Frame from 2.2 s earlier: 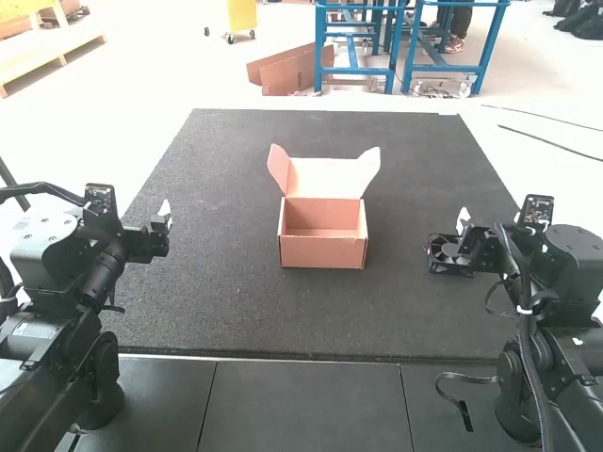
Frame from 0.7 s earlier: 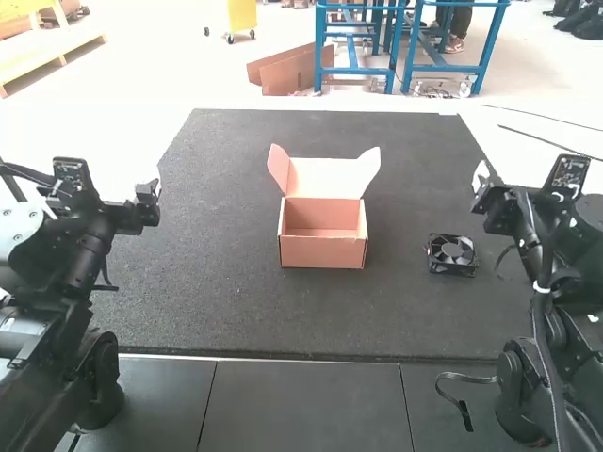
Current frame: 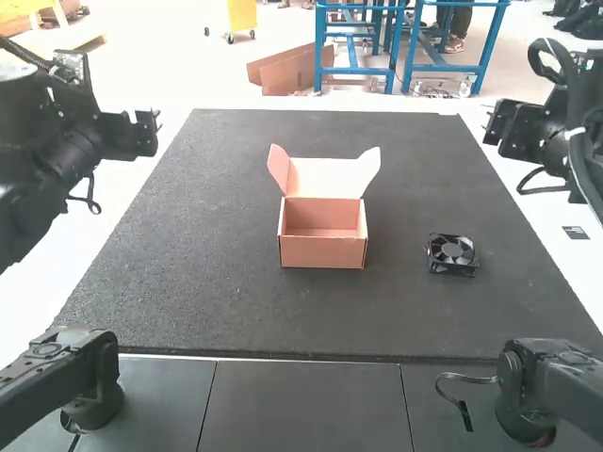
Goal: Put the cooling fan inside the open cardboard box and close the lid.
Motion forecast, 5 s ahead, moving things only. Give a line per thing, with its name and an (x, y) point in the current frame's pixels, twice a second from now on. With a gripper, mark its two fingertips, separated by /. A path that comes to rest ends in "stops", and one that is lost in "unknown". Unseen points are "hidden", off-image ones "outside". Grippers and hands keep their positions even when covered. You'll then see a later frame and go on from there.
black cooling fan: (452, 254) (452, 254) (452, 254) (452, 254) (452, 254) (452, 254) (452, 254) (452, 254) (457, 257) (462, 246) (467, 225)
robot's left gripper: (95, 108)/(155, 111) (127, 135)/(179, 135) (163, 167)/(210, 170) (191, 167)/(236, 175) (189, 169)/(235, 178) (188, 168)/(234, 177) (188, 168)/(234, 177) (188, 168)/(234, 177) (188, 168)/(234, 177) (187, 166)/(232, 176) (185, 172)/(231, 183)
robot's right gripper: (495, 120)/(554, 127) (474, 138)/(529, 146) (461, 184)/(513, 190) (462, 217)/(512, 220) (484, 238)/(533, 241) (477, 247)/(524, 250) (473, 250)/(518, 254) (472, 256)/(517, 259) (478, 260)/(506, 262) (489, 259)/(489, 259) (489, 243)/(489, 243)

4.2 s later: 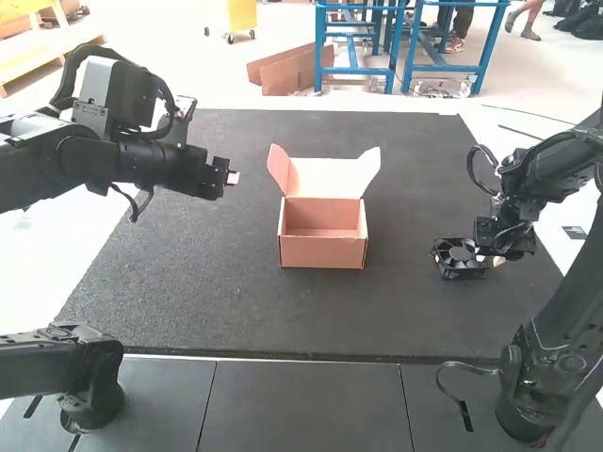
black cooling fan: (460, 258) (464, 237) (468, 216) (449, 203) (414, 194) (379, 186) (348, 181) (328, 171) (325, 176) (324, 198) (323, 210)
robot's left gripper: (188, 168)/(234, 178) (186, 167)/(232, 178) (182, 172)/(228, 184) (171, 182)/(218, 195) (168, 188)/(215, 202) (169, 184)/(216, 198) (169, 183)/(216, 198) (169, 185)/(215, 199) (169, 183)/(216, 198) (170, 180)/(216, 194) (170, 178)/(217, 192)
robot's right gripper: (485, 259)/(497, 261) (487, 260)/(487, 260) (498, 219)/(498, 219) (503, 196)/(503, 196) (470, 187)/(470, 187) (412, 190)/(412, 190) (384, 183)/(384, 183) (358, 175)/(358, 175) (351, 180)/(351, 180) (348, 199)/(348, 199) (351, 216)/(351, 216)

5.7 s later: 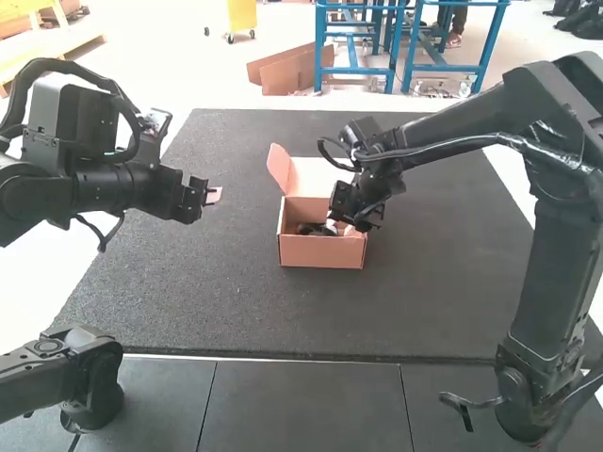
robot's left gripper: (170, 179)/(217, 193) (171, 180)/(218, 192) (183, 161)/(230, 164) (177, 159)/(223, 159) (194, 155)/(238, 155) (207, 156)/(248, 155) (214, 156)/(253, 155) (226, 153)/(264, 153) (238, 155)/(276, 155) (246, 156)/(283, 156) (247, 157)/(284, 157)
robot's right gripper: (331, 224)/(348, 230) (320, 145)/(355, 161) (363, 126)/(405, 129) (390, 143)/(433, 143) (379, 147)/(420, 148) (374, 140)/(413, 141) (371, 142)/(409, 145) (375, 143)/(412, 146) (370, 138)/(407, 142) (366, 146)/(401, 150) (366, 153)/(391, 157)

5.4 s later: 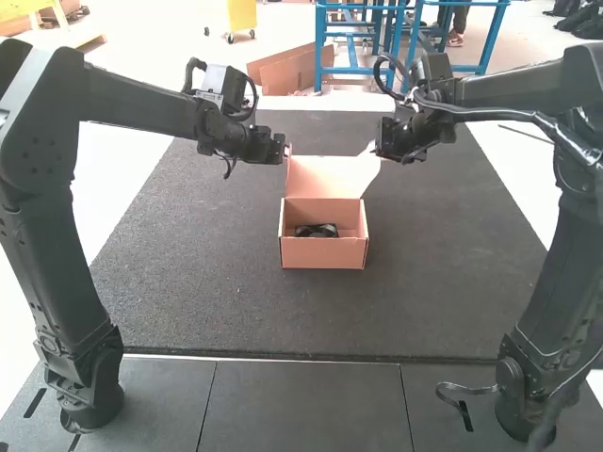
robot's left gripper: (247, 154)/(284, 154) (247, 154)/(284, 154) (247, 156)/(284, 156) (246, 157)/(284, 157) (246, 160)/(283, 159) (247, 163)/(285, 163) (245, 155)/(283, 155) (241, 168)/(279, 169) (240, 166)/(279, 166) (243, 176)/(282, 177) (244, 182)/(283, 184)
robot's right gripper: (370, 155)/(381, 157) (370, 156)/(376, 157) (371, 155)/(375, 155) (373, 154)/(373, 154) (368, 156)/(368, 156) (371, 164)/(371, 164) (369, 172)/(369, 172) (369, 180)/(369, 180) (366, 185)/(366, 185) (364, 198)/(364, 198) (366, 205)/(366, 205)

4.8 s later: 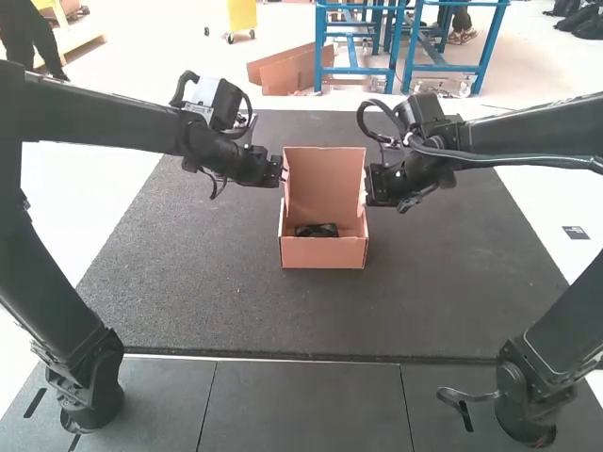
cardboard box with hinged lid: (324, 208) (324, 212) (324, 216) (325, 218) (325, 219) (325, 219) (325, 222) (325, 228) (325, 234) stops
robot's left gripper: (245, 178)/(284, 179) (246, 190)/(284, 193) (247, 198)/(285, 201) (240, 206)/(279, 209) (218, 215)/(259, 221) (223, 157)/(265, 160) (259, 143)/(300, 147) (276, 171)/(316, 180) (281, 211)/(319, 224) (278, 218)/(316, 231) (255, 131)/(297, 137)
robot's right gripper: (365, 201)/(365, 201) (368, 215)/(368, 215) (367, 223)/(367, 223) (361, 220)/(383, 215) (368, 183)/(406, 178) (380, 159)/(421, 154) (388, 165)/(428, 161) (393, 164)/(434, 161) (390, 180)/(429, 178) (388, 184)/(426, 182) (390, 170)/(429, 167)

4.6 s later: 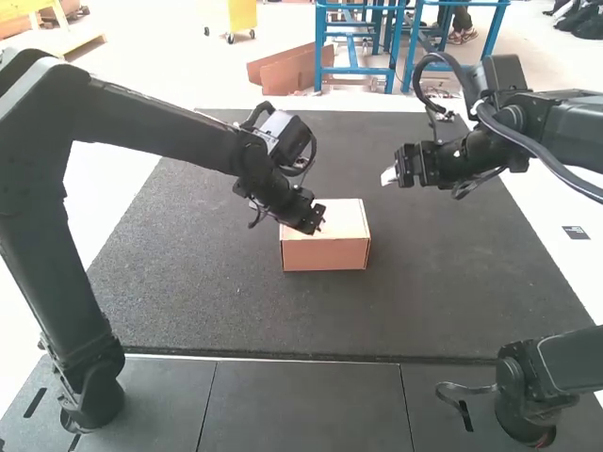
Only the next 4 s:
robot's left gripper: (278, 213)/(316, 227) (251, 124)/(292, 128) (231, 108)/(274, 109) (189, 122)/(235, 124) (148, 155)/(197, 155) (126, 171)/(178, 173) (125, 179)/(180, 186) (114, 197)/(169, 201) unknown
robot's right gripper: (388, 183)/(426, 180) (392, 163)/(432, 160) (417, 123)/(464, 118) (448, 130)/(500, 127) (453, 152)/(506, 149) (461, 163)/(516, 161) (465, 167)/(523, 162) (455, 197)/(509, 192) unknown

